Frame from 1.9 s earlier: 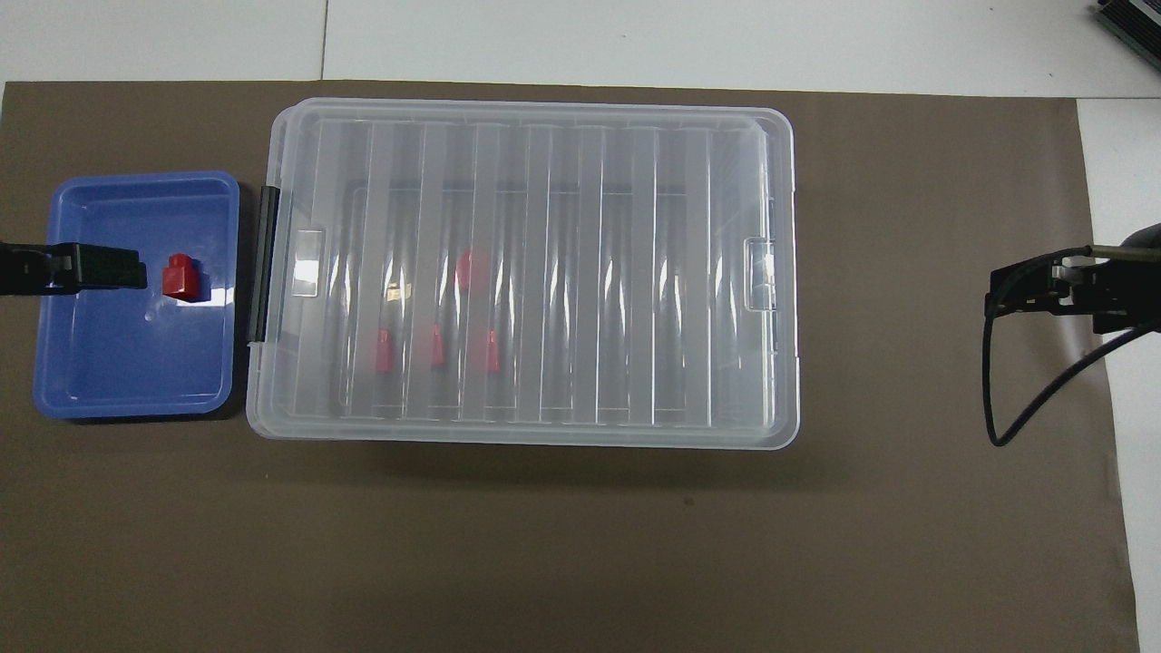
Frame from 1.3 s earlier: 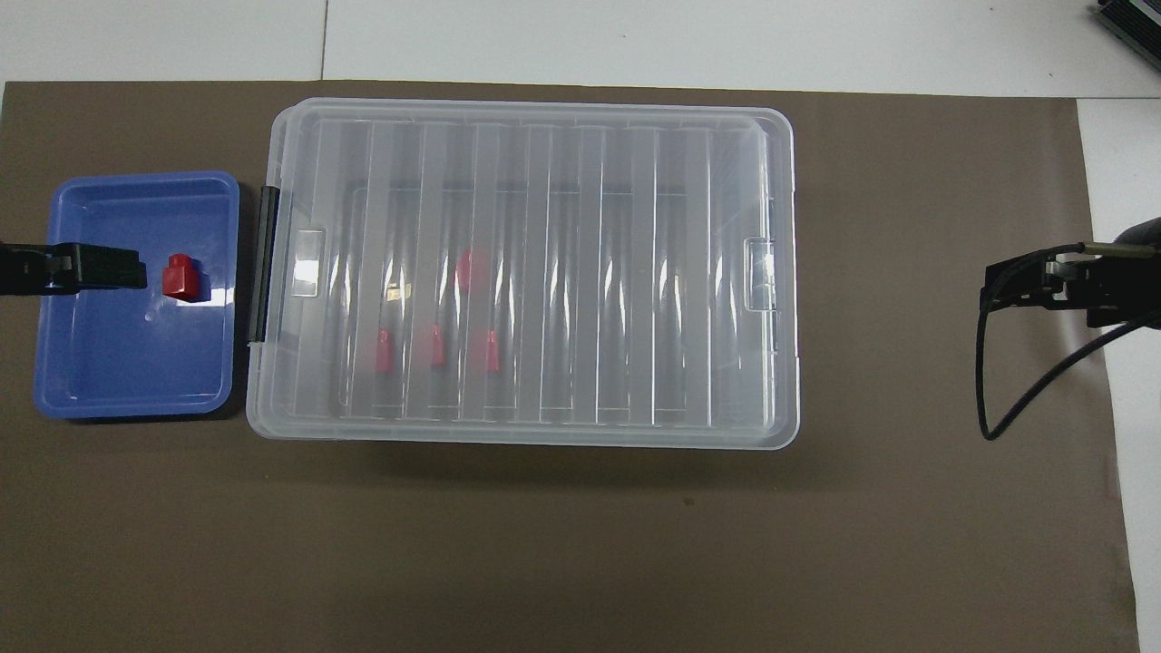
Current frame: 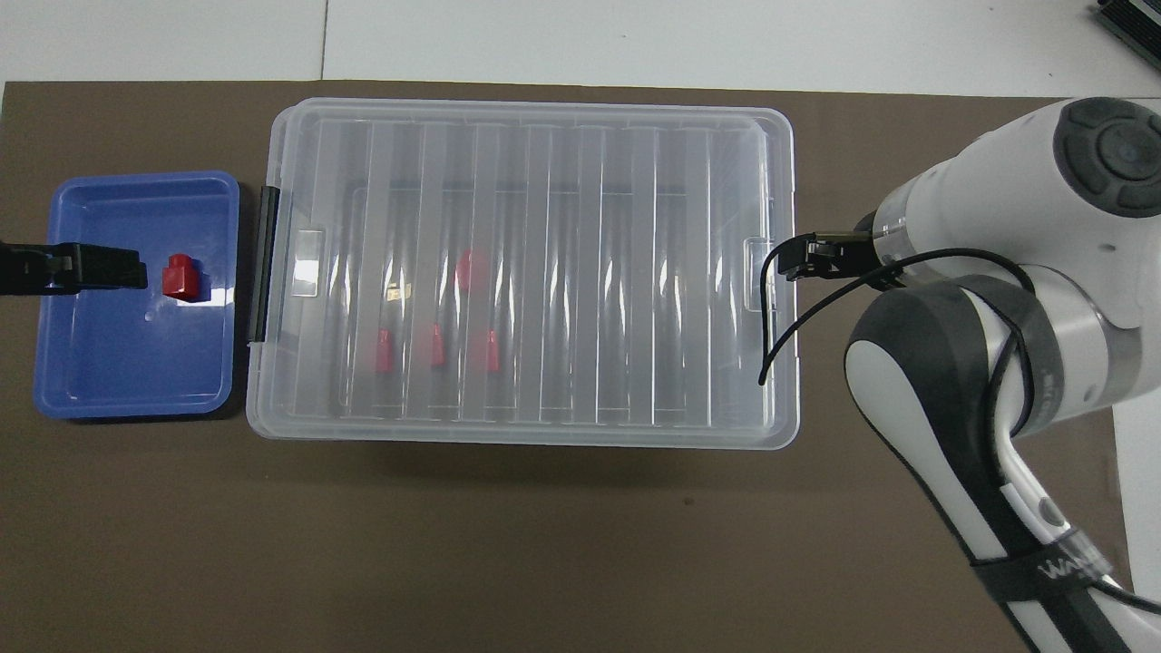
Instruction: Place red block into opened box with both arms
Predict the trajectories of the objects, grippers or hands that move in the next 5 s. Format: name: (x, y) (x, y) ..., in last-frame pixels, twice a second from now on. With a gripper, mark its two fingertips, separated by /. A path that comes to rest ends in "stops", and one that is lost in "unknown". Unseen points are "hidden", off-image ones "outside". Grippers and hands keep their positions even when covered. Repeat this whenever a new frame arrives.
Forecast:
clear ribbed plastic lid: (528, 272) (528, 272) (528, 272) (534, 272) (589, 272) (649, 273) (707, 274) (726, 276) stops
robot's left gripper: (132, 272)/(25, 280) (131, 273)/(24, 281) (131, 273)/(24, 281) (130, 274)/(24, 283) (120, 258)/(18, 270) (154, 243)/(67, 257) (140, 255)/(57, 259) (182, 294)/(110, 297) (199, 287)/(131, 293) (205, 274)/(139, 280) (205, 274)/(143, 279)
robot's right gripper: (871, 277)/(794, 271) (847, 284)/(775, 279) (846, 291)/(774, 286) (858, 286)/(785, 286) (905, 276)/(833, 280) (970, 272)/(898, 283) (1017, 269)/(947, 287) (1038, 269)/(968, 289) (1043, 267)/(972, 287) (1041, 287)/(960, 292) (1057, 288)/(965, 283)

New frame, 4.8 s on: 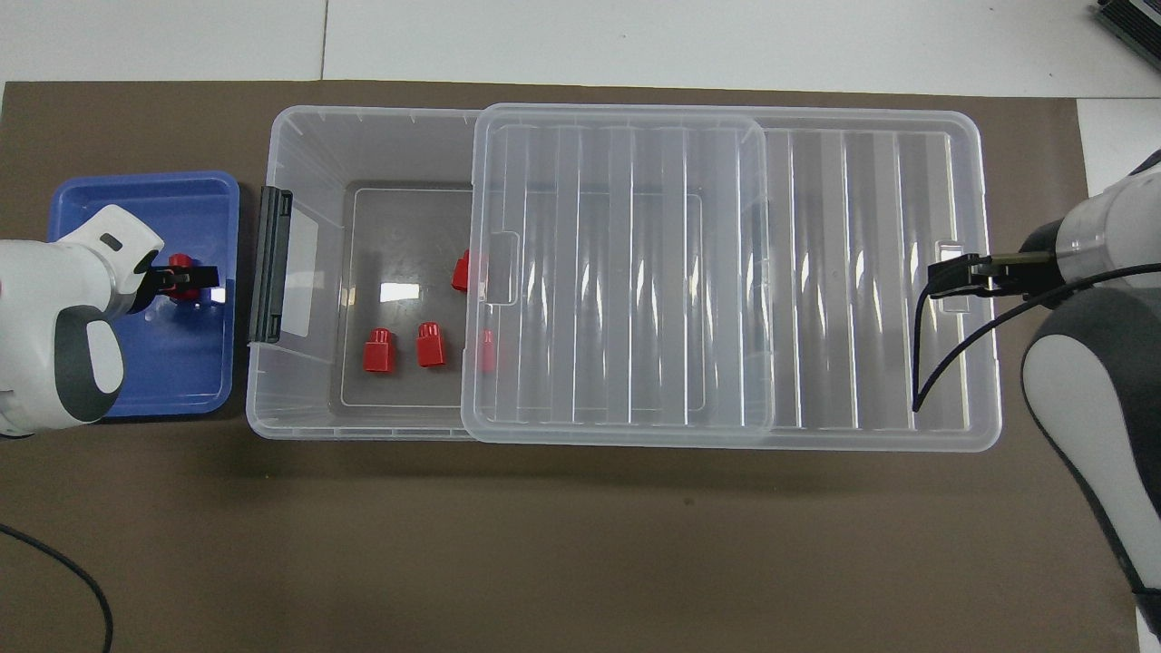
small red block: (180, 278) (180, 278) (178, 274) (136, 254) (163, 240) (313, 222) (368, 214) (384, 225) (394, 243) stops
robot's left gripper: (206, 273)/(139, 279) (204, 273)/(148, 278) (190, 272)/(166, 274) (133, 248)/(105, 250) (175, 228)/(146, 239) (342, 200)/(316, 217) (375, 200)/(351, 213) (397, 208)/(374, 217) (405, 236)/(383, 244) (406, 236)/(381, 245) (420, 230)/(361, 251)
robot's right gripper: (1023, 289)/(937, 288) (1091, 294)/(994, 284) (1123, 301)/(1020, 290) (1119, 306)/(1017, 295) (1117, 307)/(1016, 296) (1116, 307)/(1014, 296) (1095, 291)/(1029, 283) (1075, 286)/(1066, 285) (1060, 267)/(1059, 267) (1056, 255)/(1055, 255) (1039, 244)/(1038, 244)

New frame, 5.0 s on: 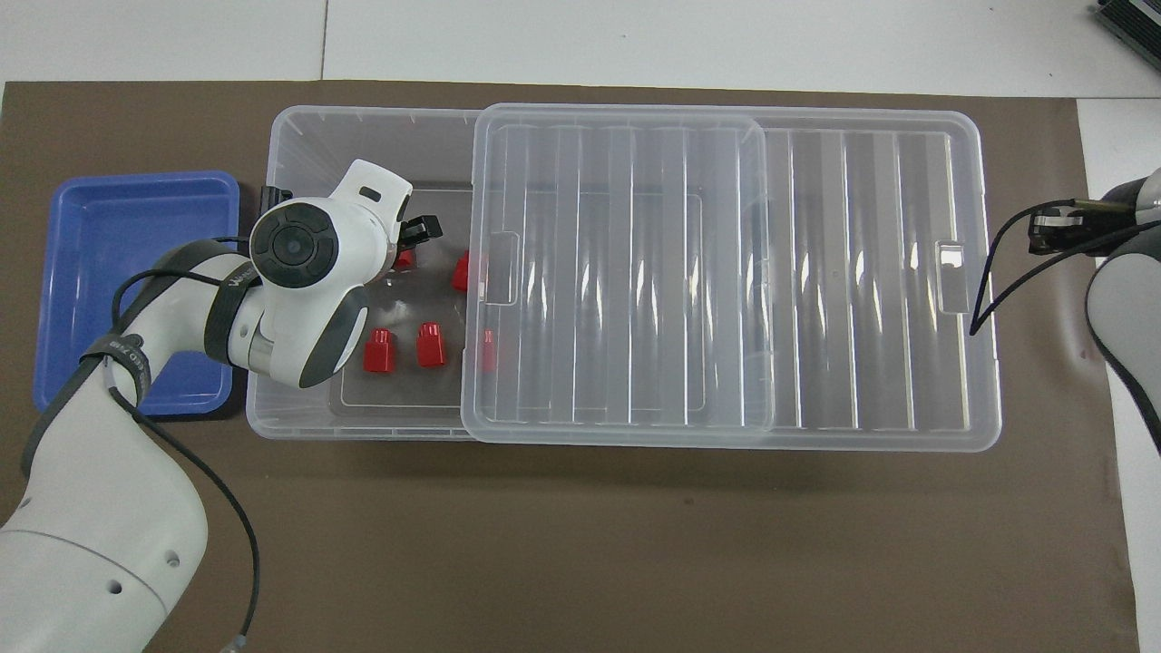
clear ribbed plastic lid: (729, 276) (729, 276) (729, 276) (721, 276) (672, 275) (615, 273) (575, 272) (554, 272) (538, 272) (528, 272) (526, 272)
robot's left gripper: (420, 230)/(361, 251) (419, 228)/(359, 251) (387, 236)/(320, 263) (294, 222)/(228, 271) (109, 211)/(19, 250) (108, 256)/(14, 261) (167, 275)/(73, 264) (98, 309)/outside (115, 334)/(16, 301) stops
robot's right gripper: (1037, 244)/(1036, 244) (1023, 247)/(1023, 247) (1009, 253)/(1008, 253) (984, 253)/(984, 253) (936, 264)/(935, 264) (878, 269)/(877, 269) (838, 277)/(837, 277) (822, 280)/(821, 280) (806, 284)/(806, 284) stops

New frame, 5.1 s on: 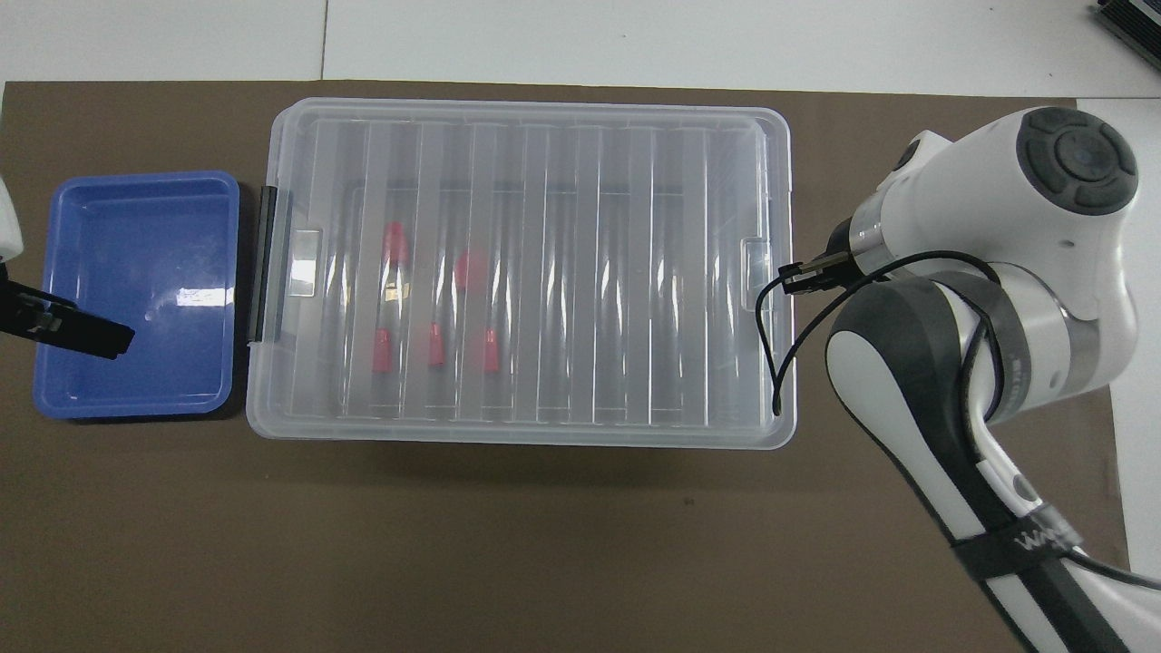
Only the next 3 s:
robot's left gripper: (118, 337)/(20, 304) (101, 335)/(2, 304) (112, 322)/(3, 316) (114, 321)/(5, 317) (122, 321)/(14, 316) (115, 320)/(6, 317) (109, 320)/(0, 318)
robot's right gripper: (804, 283)/(804, 283) (863, 285)/(862, 286) (977, 274)/(914, 271) (1095, 292)/(993, 282) (1122, 316)/(1016, 307) stops

